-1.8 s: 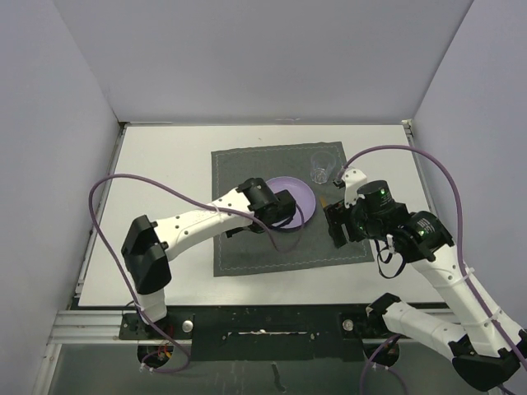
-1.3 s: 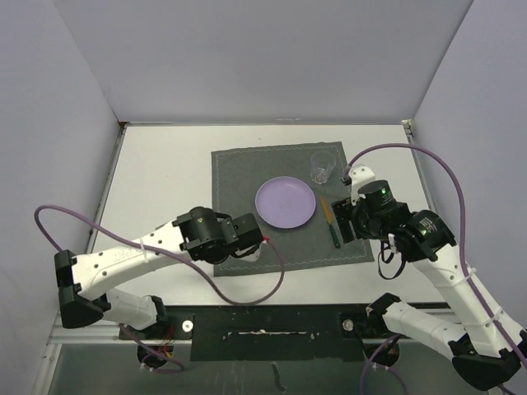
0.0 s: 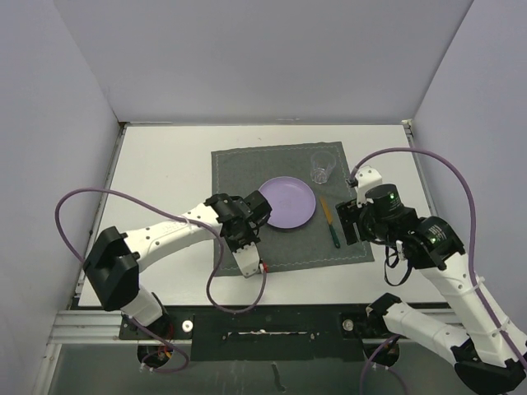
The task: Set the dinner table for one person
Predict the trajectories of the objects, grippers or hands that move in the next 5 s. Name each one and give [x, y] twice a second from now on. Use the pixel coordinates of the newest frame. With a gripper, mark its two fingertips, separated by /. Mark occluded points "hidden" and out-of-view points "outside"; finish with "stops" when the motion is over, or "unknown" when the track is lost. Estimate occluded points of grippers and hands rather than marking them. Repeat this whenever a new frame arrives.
robot's left gripper: [236, 228]/[236, 229] [229, 230]/[228, 231] [229, 231]/[229, 231] [231, 231]/[230, 231] [245, 223]/[219, 233] [238, 204]/[213, 219] [202, 142]/[214, 173] [151, 193]/[186, 191] [147, 236]/[176, 217] [146, 248]/[174, 228] [147, 255]/[174, 235]
robot's right gripper: [345, 227]/[371, 216] [346, 228]/[373, 217] [346, 229]/[373, 217] [346, 229]/[373, 217] [345, 229]/[372, 217] [343, 230]/[369, 218] [344, 231]/[370, 219] [335, 232]/[363, 219] [278, 206]/[282, 203] [237, 227]/[241, 222] [226, 231]/[231, 225]

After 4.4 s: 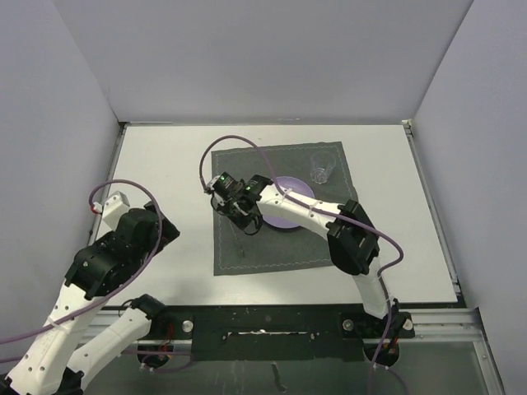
robot's left gripper: [146, 246]/[173, 226] [147, 254]/[175, 235] [146, 255]/[173, 235] [145, 257]/[172, 237] [145, 257]/[171, 237] [144, 257]/[171, 237] [144, 258]/[170, 238] [142, 259]/[169, 240] stops
robot's right gripper: [241, 225]/[243, 223] [226, 230]/[232, 224] [226, 233]/[231, 227] [227, 231]/[232, 226] [230, 229]/[234, 224] [232, 228]/[233, 227] [234, 227]/[235, 226] [229, 224]/[232, 223] [231, 225]/[233, 224] stops

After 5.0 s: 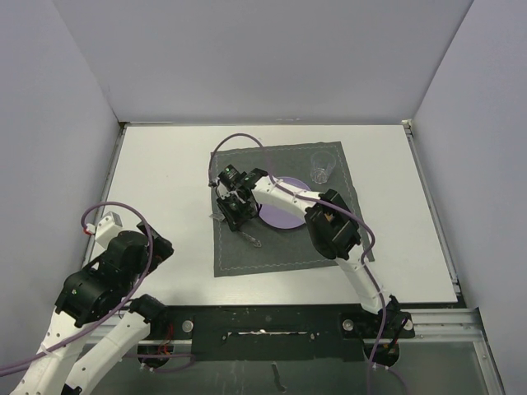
silver fork: [236, 228] [236, 226] [244, 218] [252, 216] [258, 222] [256, 226] [249, 231] [235, 244] [225, 250] [226, 246] [232, 248]
robot's left gripper: [143, 262]/[169, 243] [143, 262]/[169, 243] [144, 263]/[170, 243] [152, 266]/[177, 248] [153, 267]/[177, 249] [154, 267]/[178, 249] [154, 267]/[178, 250] [163, 271]/[185, 254] stops
robot's right gripper: [233, 229]/[237, 226] [234, 225]/[235, 224] [235, 223]/[237, 222] [248, 207]/[249, 205] [259, 221]/[260, 220] [254, 226]/[255, 225] [245, 227]/[247, 226] [225, 245]/[227, 244] [221, 241]/[222, 241] [220, 241]/[227, 240] [221, 238]/[231, 236]

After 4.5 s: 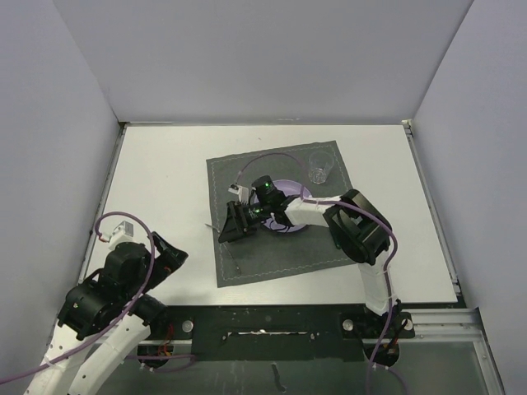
silver fork: [226, 246] [232, 249] [239, 251] [245, 253] [245, 252] [245, 242] stops
robot's left gripper: [164, 270]/[186, 254] [162, 269]/[184, 253] [162, 270]/[184, 253] [162, 270]/[184, 253] [162, 270]/[184, 253] [180, 239]/[203, 223] [196, 182]/[216, 170] [207, 171]/[208, 171] [213, 176]/[213, 176] [214, 178]/[214, 178] [218, 183]/[218, 182]
robot's right gripper: [220, 241]/[228, 240] [221, 238]/[231, 235] [218, 249]/[225, 241] [259, 250]/[261, 246] [249, 252]/[253, 247] [246, 230]/[251, 224] [329, 172]/[331, 172] [339, 155]/[341, 155] [347, 135]/[349, 135] [336, 148]/[337, 148] [331, 151]/[332, 152]

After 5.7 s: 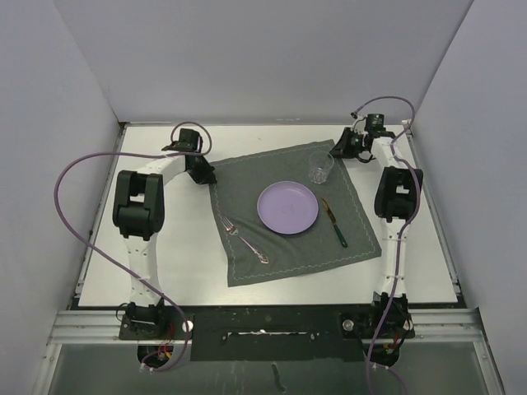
silver fork: [245, 239] [240, 235] [238, 231] [235, 225] [233, 221] stops
grey placemat: [289, 211] [287, 209] [286, 207] [285, 205] [284, 203] stops
purple plate: [287, 207] [286, 205] [285, 203] [284, 200] [282, 197] stops
robot's left gripper: [214, 180]/[215, 180] [215, 173]/[215, 172] [214, 167]/[214, 167] [215, 162]/[216, 161] [218, 155]/[219, 155] [218, 156]/[219, 155] [218, 157]/[218, 156] [216, 159]/[217, 158] [213, 160]/[213, 159] [212, 159]/[212, 158] [216, 157]/[217, 156]
robot's right gripper: [330, 154]/[331, 155] [331, 154]/[332, 155] [334, 154]/[335, 154] [336, 154]/[337, 154] [340, 156]/[341, 157] [342, 156]/[343, 156] [341, 152]/[342, 153] [339, 150]/[340, 151] [336, 149]/[337, 149] [336, 150]/[338, 151] [338, 152]/[340, 153]

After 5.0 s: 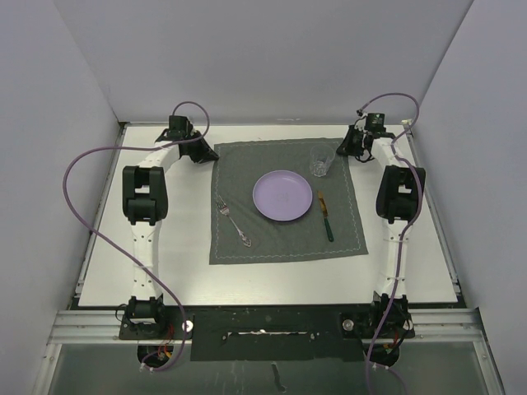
robot's left gripper: [216, 158]/[217, 157] [213, 158]/[214, 157] [205, 161]/[208, 159] [201, 155]/[204, 153] [197, 153]/[198, 152] [197, 217]/[197, 217] [203, 233]/[203, 233] [214, 244]/[215, 244] [217, 258]/[217, 257] [219, 259]/[219, 258] [214, 261]/[215, 261]
robot's right gripper: [338, 152]/[340, 153] [335, 151]/[341, 153] [329, 148]/[341, 152] [327, 141]/[340, 145] [336, 119]/[346, 121] [303, 159]/[304, 158] [310, 220]/[311, 219] [309, 229]/[311, 228] [311, 230]/[313, 229] [312, 230]/[314, 230] [318, 232]/[320, 231]

